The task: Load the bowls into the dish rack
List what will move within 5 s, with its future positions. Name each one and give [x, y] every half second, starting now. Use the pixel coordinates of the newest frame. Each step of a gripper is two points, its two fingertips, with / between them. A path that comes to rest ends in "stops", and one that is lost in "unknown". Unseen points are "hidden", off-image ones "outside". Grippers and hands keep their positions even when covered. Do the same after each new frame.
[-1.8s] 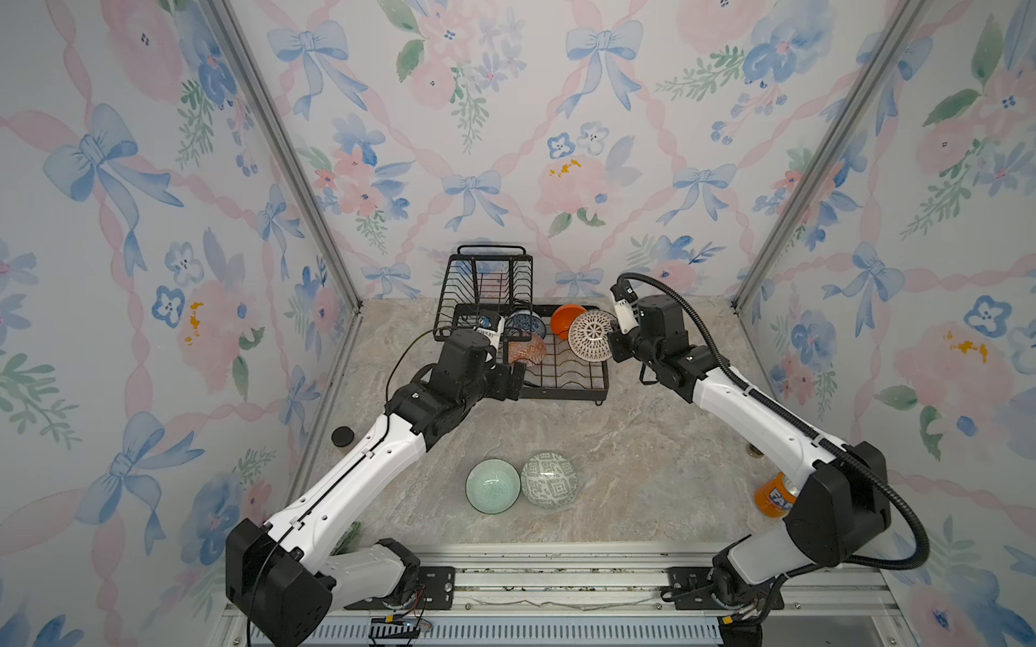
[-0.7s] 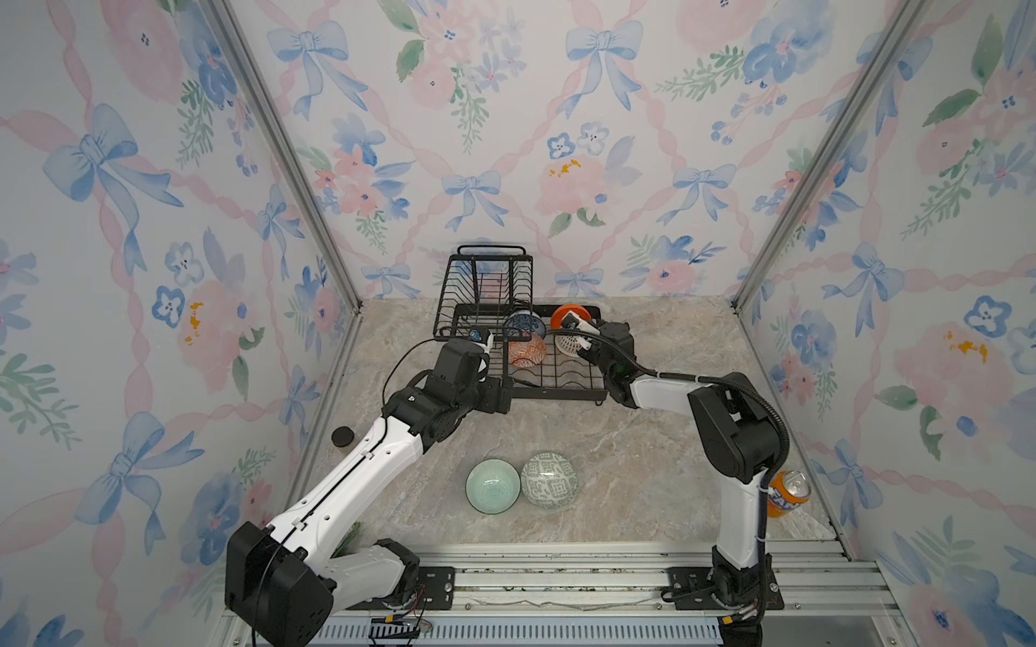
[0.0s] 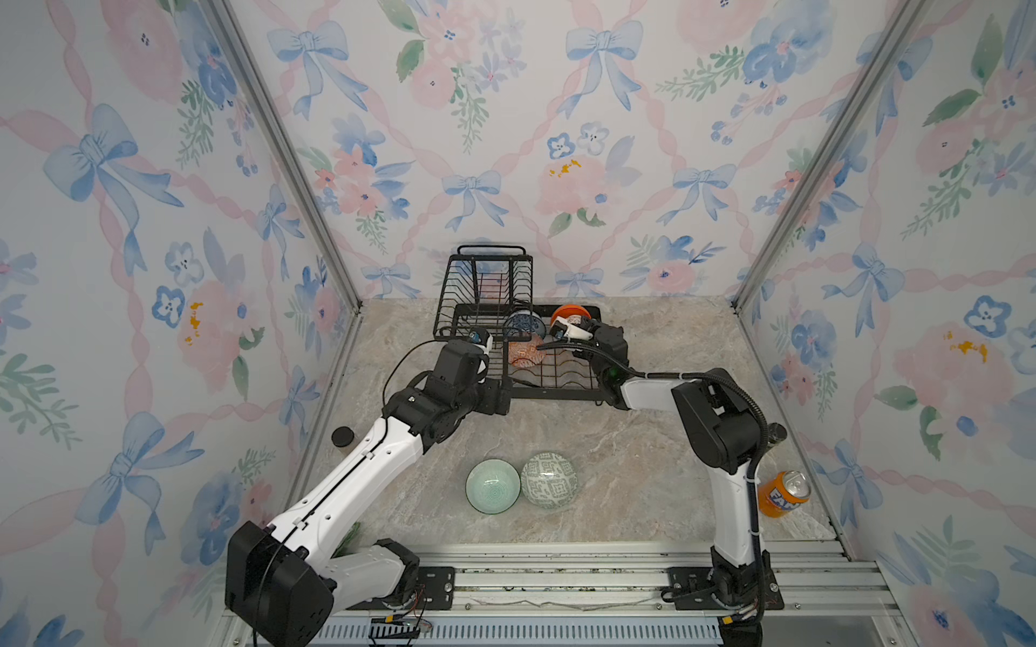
right gripper: [578, 346]/[583, 351] [578, 346]/[583, 351] [577, 347]/[582, 352] [576, 348]/[581, 353] [576, 349]/[581, 354] [576, 349]/[581, 354] [576, 349]/[581, 354] [576, 345]/[582, 355] [578, 340]/[585, 355] [584, 338]/[592, 356] [594, 341]/[602, 362]

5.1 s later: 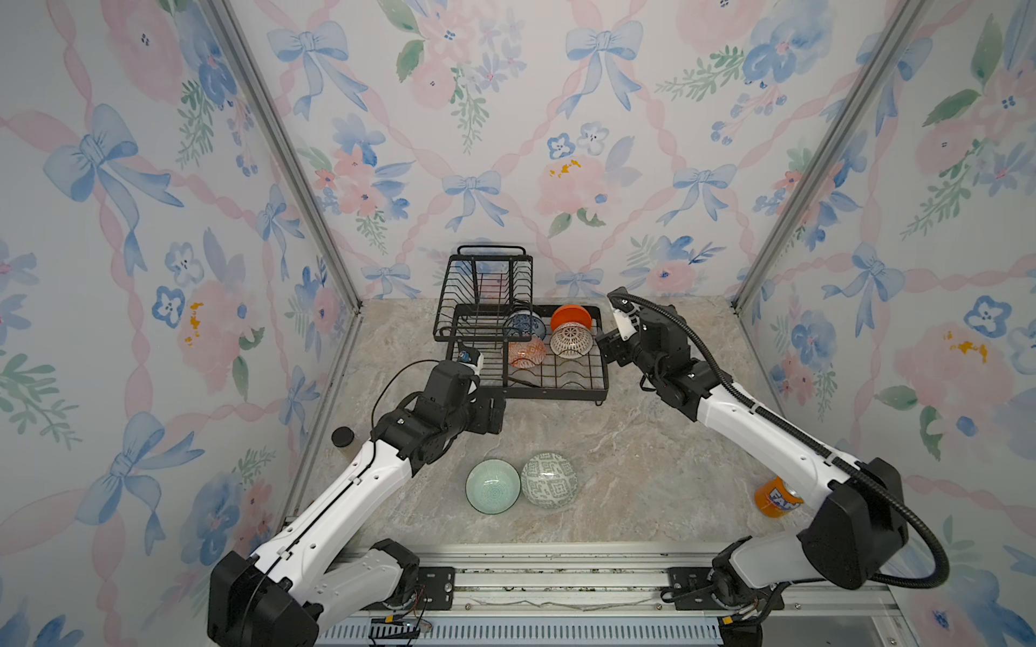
left gripper: [505, 403]/[500, 430] [496, 416]/[493, 447] [496, 422]/[495, 453] [490, 446]/[493, 475] [486, 458]/[491, 482] [483, 469]/[488, 488] [481, 476]/[484, 492] [481, 478]/[485, 492] [481, 481]/[485, 492] [480, 479]/[485, 489] [478, 473]/[483, 484]
right gripper: [596, 341]/[604, 362] [624, 370]/[634, 397] [626, 378]/[638, 405] stops

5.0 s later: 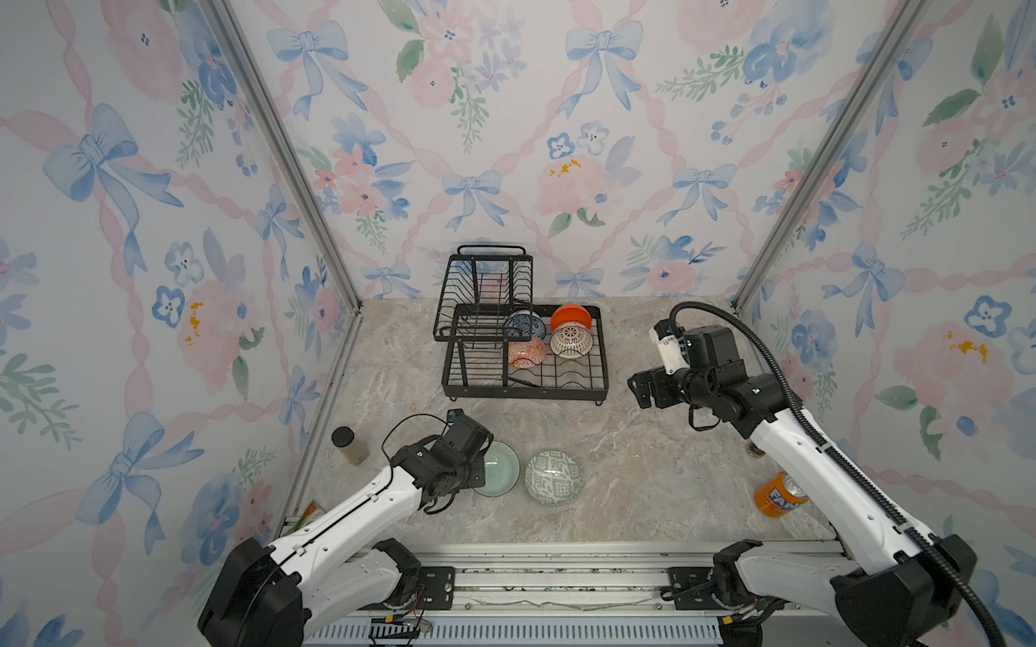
plain mint green bowl: [494, 469] [503, 448] [534, 404] [570, 362] [590, 345] [604, 335] stops
left gripper: [477, 472]/[482, 484] [487, 456]/[490, 467] [515, 416]/[516, 429] [552, 367]/[550, 380] [575, 348]/[572, 359] [591, 336]/[586, 346] [594, 335]/[589, 345] [595, 335]/[590, 345] [596, 335]/[591, 346] [599, 336]/[592, 350] [605, 334]/[591, 365]
right gripper: [628, 378]/[639, 406] [626, 380]/[638, 408] [622, 375]/[635, 403] [631, 341]/[651, 375] [620, 331]/[639, 364] [617, 323]/[633, 354] [617, 324]/[634, 354] [619, 324]/[635, 352] [620, 328]/[633, 350] stops

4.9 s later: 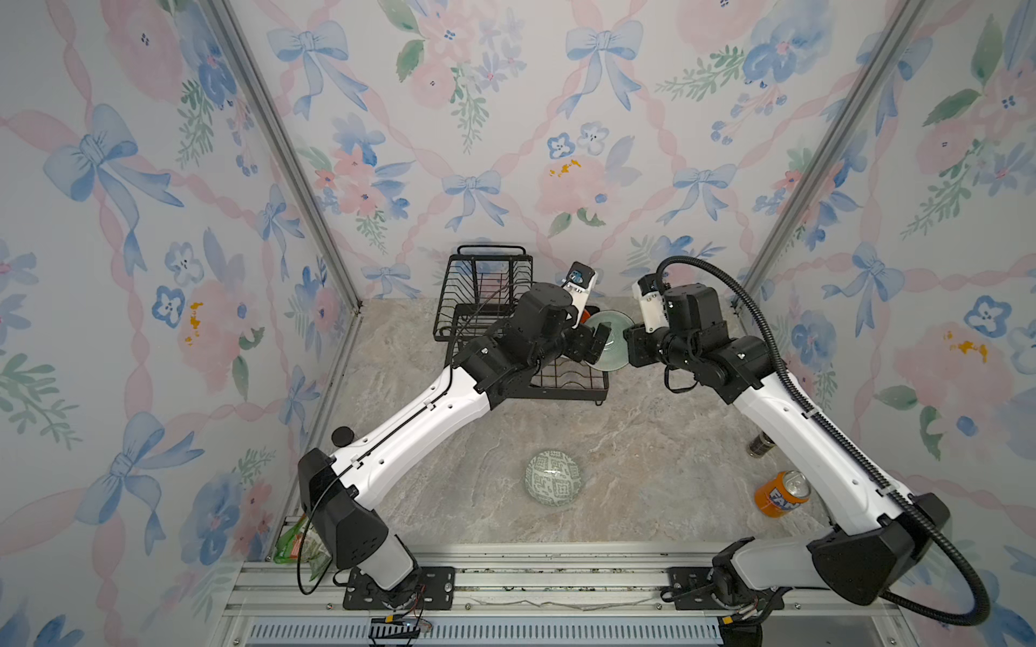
plain mint green bowl: [609, 340] [602, 341] [592, 335] [570, 348] [557, 354] [547, 359] [536, 363] [532, 364] stops
left gripper: [610, 330]/[596, 361] [586, 351]/[571, 382] [537, 388]/[529, 419] [516, 404]/[512, 437] [510, 414]/[505, 446] [508, 416]/[504, 449] stops
right gripper: [623, 335]/[630, 348] [618, 336]/[625, 348] [609, 333]/[614, 343] [583, 348]/[588, 356] [568, 356]/[573, 362] [558, 362]/[563, 368] [548, 369]/[552, 374] [542, 370]/[546, 375] [537, 370]/[541, 375] stops

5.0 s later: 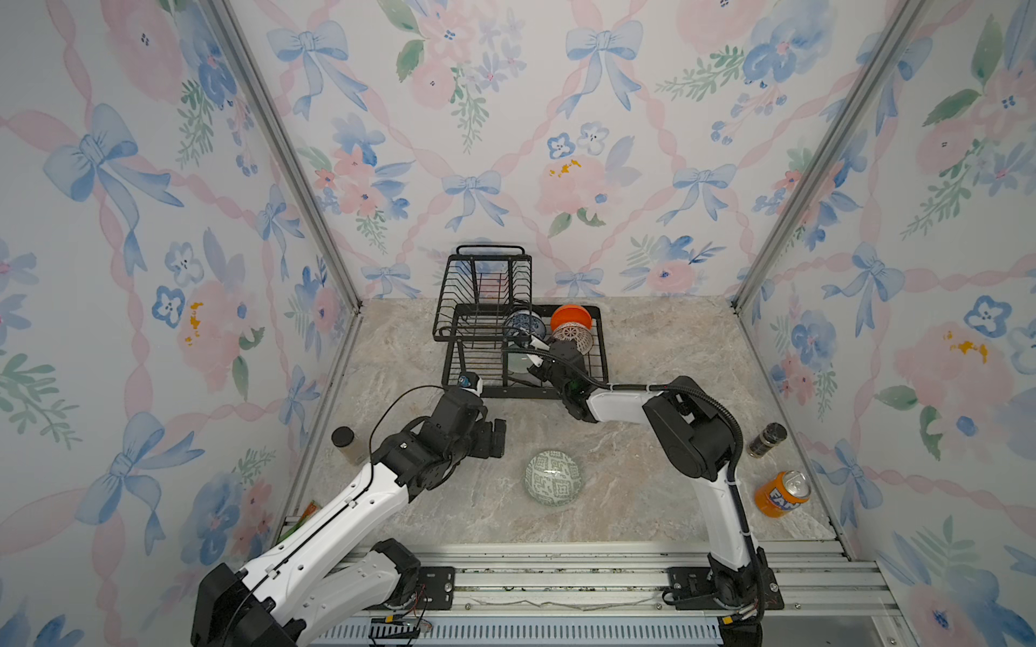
left gripper: [505, 422]/[502, 455] [504, 423]/[501, 456] [503, 425]/[500, 457] [503, 425]/[500, 458] [503, 425]/[500, 458] [503, 425]/[500, 458] [503, 425]/[500, 458] [505, 425]/[501, 458] [512, 433]/[508, 465] [523, 444]/[517, 476] [535, 456]/[527, 487]
right gripper: [533, 370]/[537, 375] [531, 373]/[536, 378] [531, 374]/[536, 379] [531, 374]/[536, 380] [533, 372]/[539, 383] [531, 370]/[539, 387] [536, 370]/[546, 388] [557, 371]/[569, 391] [579, 375]/[592, 397] [600, 379]/[613, 403] [621, 383]/[634, 410]

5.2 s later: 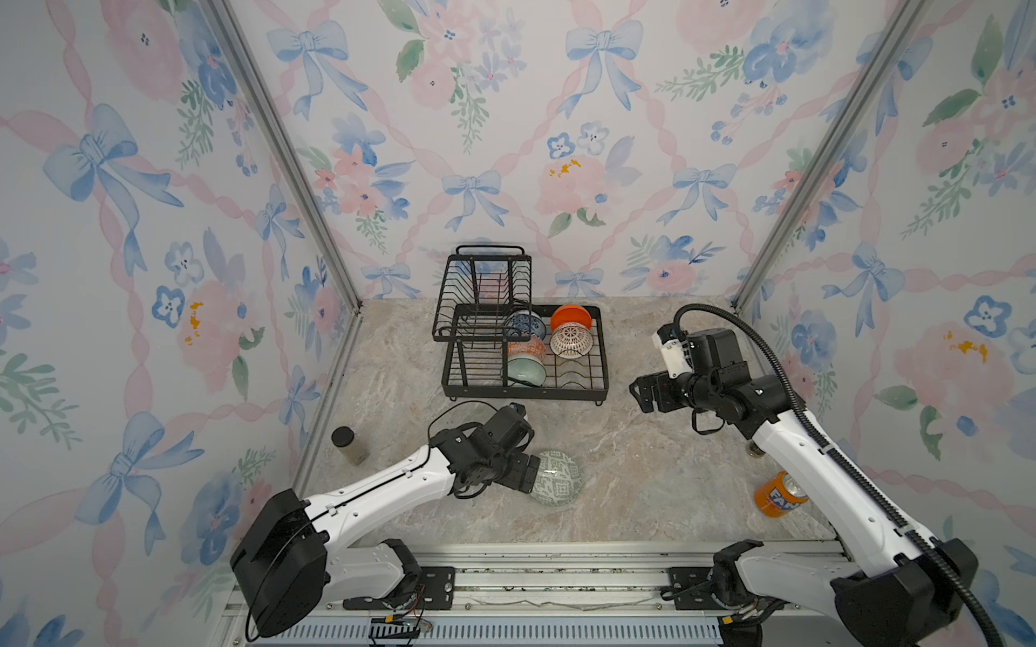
green patterned bowl: [554, 477] [554, 477] [554, 477] [554, 477] [554, 480] [554, 477] [558, 453] [571, 417] [580, 392] [582, 378] [581, 374]
left gripper: [539, 461]/[531, 492] [543, 463]/[534, 489] [543, 468]/[535, 489] [541, 473]/[534, 490] [541, 477]/[535, 490] [541, 473]/[535, 486] [543, 453]/[537, 466] [554, 420]/[549, 433] [563, 396]/[558, 409] [568, 382]/[562, 395] [568, 378]/[562, 391]
right gripper: [630, 385]/[643, 412] [630, 385]/[643, 412] [629, 385]/[642, 413] [628, 386]/[641, 414] [628, 387]/[641, 414] [628, 387]/[641, 414] [625, 387]/[639, 414] [618, 387]/[635, 413] [605, 377]/[628, 404] [594, 368]/[616, 394] [591, 367]/[610, 391]

